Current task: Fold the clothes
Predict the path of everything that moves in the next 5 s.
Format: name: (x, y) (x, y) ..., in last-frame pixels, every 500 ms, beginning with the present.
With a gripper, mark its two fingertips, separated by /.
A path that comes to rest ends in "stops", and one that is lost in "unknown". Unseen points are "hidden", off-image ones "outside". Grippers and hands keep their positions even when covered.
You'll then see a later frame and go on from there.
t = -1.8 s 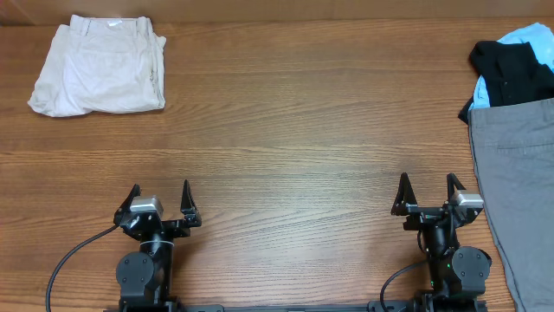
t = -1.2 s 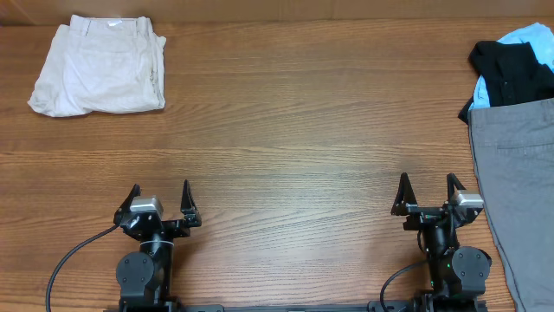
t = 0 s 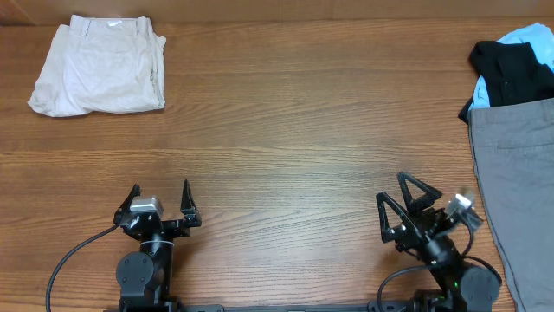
robot's right gripper: (380, 193)/(401, 173) (416, 124)/(453, 124) (442, 78)/(489, 93) (463, 116)/(506, 126) (461, 126)/(496, 131) (466, 130)/(490, 133) (474, 130)/(493, 133) (465, 126)/(495, 130) (471, 127)/(485, 129) (482, 127)/(482, 127) (502, 110)/(504, 111)

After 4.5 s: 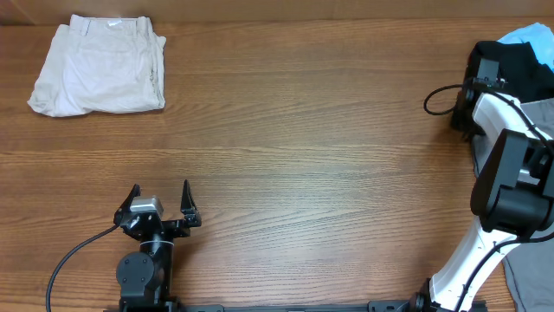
grey shorts: (525, 203) (529, 199) (532, 191) (515, 171) (415, 143) (349, 156) (309, 165) (291, 170) stops
robot's left gripper: (139, 186)/(186, 182) (139, 186)/(186, 182) (139, 186)/(186, 182) (139, 186)/(186, 182) (139, 186)/(186, 182) (139, 186)/(186, 182) (139, 186)/(186, 182) (139, 186)/(186, 182) (142, 185)/(189, 182) (181, 163)/(225, 184) (217, 134)/(245, 133)
robot's right gripper: (481, 128)/(482, 128) (502, 110)/(504, 111) (522, 100)/(523, 101) (548, 57)/(549, 58) (342, 70)/(343, 70) (221, 141)/(221, 141) (210, 153)/(231, 150) (339, 125)/(367, 136) (341, 124)/(381, 139) (340, 121)/(380, 136) (340, 120)/(380, 135)

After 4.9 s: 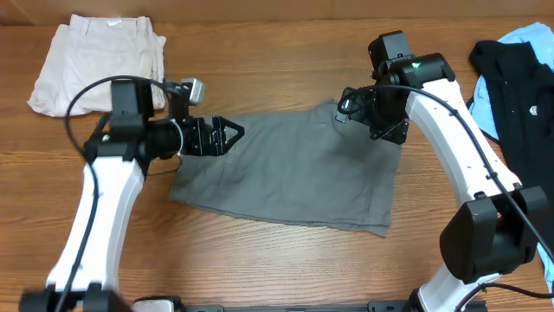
grey shorts: (291, 170) (291, 170) (291, 170) (284, 170) (278, 170) stops
robot's left gripper: (212, 130)/(242, 132) (233, 154)/(233, 154) (215, 167)/(215, 167) (194, 168)/(194, 168) (187, 171)/(187, 171) (177, 189)/(177, 189) (177, 190)/(177, 190) (161, 169)/(170, 164) (130, 166)/(167, 149) (148, 172)/(180, 157) (166, 168)/(186, 161)
robot's right gripper: (339, 120)/(379, 135) (360, 134)/(372, 138) (365, 165)/(365, 165) (360, 182)/(361, 182) (359, 181)/(359, 181) (353, 162)/(353, 162) (370, 152)/(370, 152) (368, 105)/(398, 124) (365, 115)/(404, 132) stops

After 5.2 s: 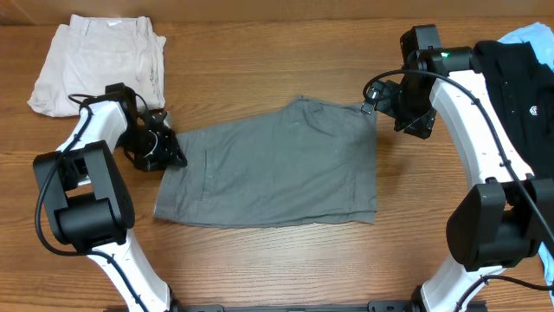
grey shorts: (277, 167) (258, 166) (243, 155) (237, 150) (219, 139) (210, 136) (211, 136) (220, 140) (237, 149) (249, 146) (261, 142)
robot's left gripper: (180, 167)/(187, 164) (169, 163)/(170, 162) (169, 113)/(170, 113) (190, 108)/(192, 107) (150, 100)/(151, 100) (140, 107)/(141, 106) (139, 107)/(141, 106) (142, 107)/(143, 107) (146, 140)/(148, 140) (162, 124)/(163, 124) (214, 106)/(215, 106)
robot's right gripper: (366, 113)/(405, 130) (367, 120)/(406, 137) (343, 145)/(373, 158) (324, 156)/(350, 166) (311, 150)/(336, 159) (275, 160)/(291, 165) (271, 183)/(271, 183) (287, 192)/(287, 192) (315, 175)/(315, 175) (297, 177)/(297, 177) (290, 180)/(291, 180)

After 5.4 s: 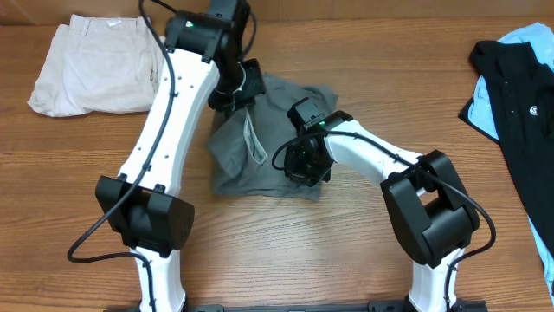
grey shorts: (271, 139) (289, 140) (301, 142) (302, 140) (301, 139) (305, 139) (315, 141) (317, 141) (295, 120) (267, 94) (209, 62)
robot's left gripper: (251, 104)/(252, 103) (272, 108)/(275, 107) (288, 120)/(326, 116) (245, 111)/(271, 104) (274, 140)/(274, 140) (250, 147)/(251, 147) (224, 127)/(258, 119) (246, 147)/(278, 140) (284, 145)/(297, 144) (260, 108)/(260, 108) (181, 52)/(181, 52)
robot's right gripper: (295, 180)/(296, 180) (307, 179)/(310, 179) (350, 122)/(388, 133) (360, 110)/(372, 113) (333, 154)/(333, 154) (337, 159)/(337, 160) (342, 117)/(382, 128) (384, 65)/(430, 81) stops

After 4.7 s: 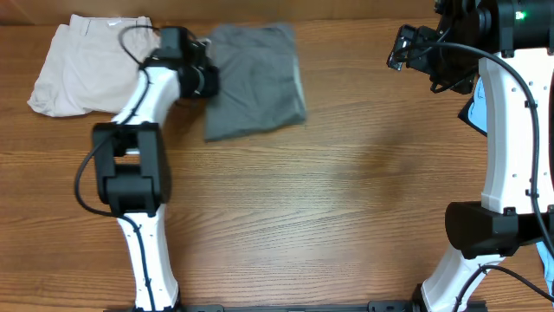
grey shorts: (254, 81) (185, 60) (152, 53) (139, 53) (131, 58) (127, 61) (127, 61) (124, 58) (115, 57) (108, 63) (107, 68)
folded beige shorts: (102, 67) (102, 67) (102, 67) (102, 67) (102, 67) (102, 67) (102, 67) (102, 67) (98, 68) (92, 71) (90, 73)
robot's left gripper: (215, 84)/(215, 84) (154, 41)/(154, 41) (122, 35)/(122, 35) (97, 31)/(99, 31) (49, 66)/(85, 56) (74, 81)/(102, 70) (84, 90)/(105, 81) (90, 84)/(90, 84) (68, 64)/(68, 64) (29, 62)/(49, 56) (71, 50)/(73, 50)
robot's right gripper: (389, 64)/(435, 80) (384, 64)/(429, 80) (383, 65)/(428, 82) (380, 79)/(424, 96) (371, 82)/(415, 96) stops

